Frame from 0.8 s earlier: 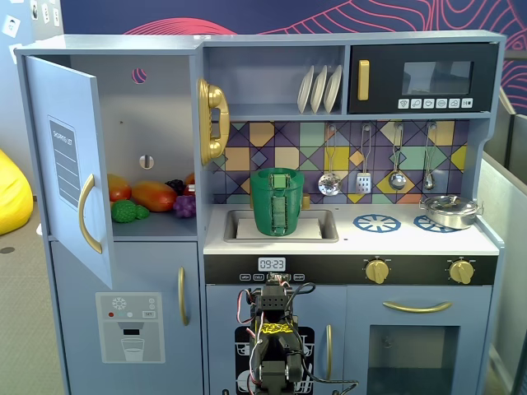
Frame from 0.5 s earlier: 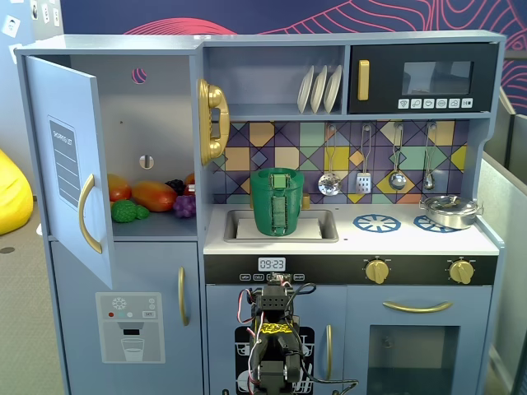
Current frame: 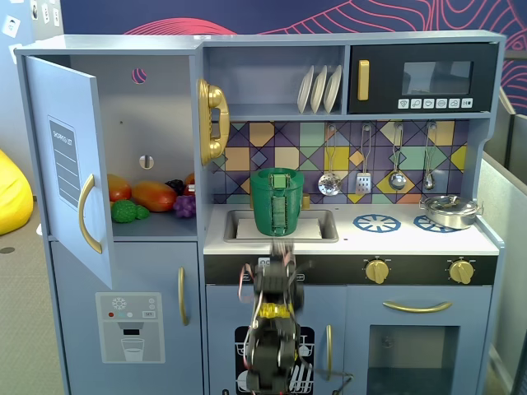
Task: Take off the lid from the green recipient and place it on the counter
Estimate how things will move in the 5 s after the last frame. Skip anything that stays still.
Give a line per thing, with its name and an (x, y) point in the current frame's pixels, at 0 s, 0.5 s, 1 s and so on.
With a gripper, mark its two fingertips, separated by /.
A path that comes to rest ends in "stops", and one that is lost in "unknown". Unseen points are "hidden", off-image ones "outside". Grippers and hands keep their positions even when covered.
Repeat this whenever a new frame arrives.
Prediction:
green round lid: (278, 179) (278, 179) (278, 179) (278, 179) (278, 179) (289, 164) (329, 161) (376, 192) (373, 223) (369, 226) (367, 227)
black robot gripper: (277, 272)/(285, 272) (271, 230)/(289, 230) (265, 189)/(292, 189) (264, 179)/(293, 179) (270, 179)/(287, 179) (281, 167)/(295, 167) (318, 166)/(331, 165) (360, 197)/(373, 195) (357, 225)/(370, 224) (351, 224)/(369, 225) (325, 238)/(347, 241)

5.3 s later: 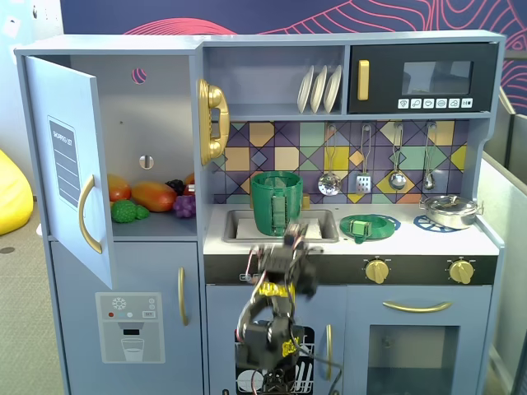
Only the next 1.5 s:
black robot gripper: (296, 264)/(312, 266) (275, 300)/(283, 300) (275, 307)/(282, 307) (277, 307)/(283, 307)

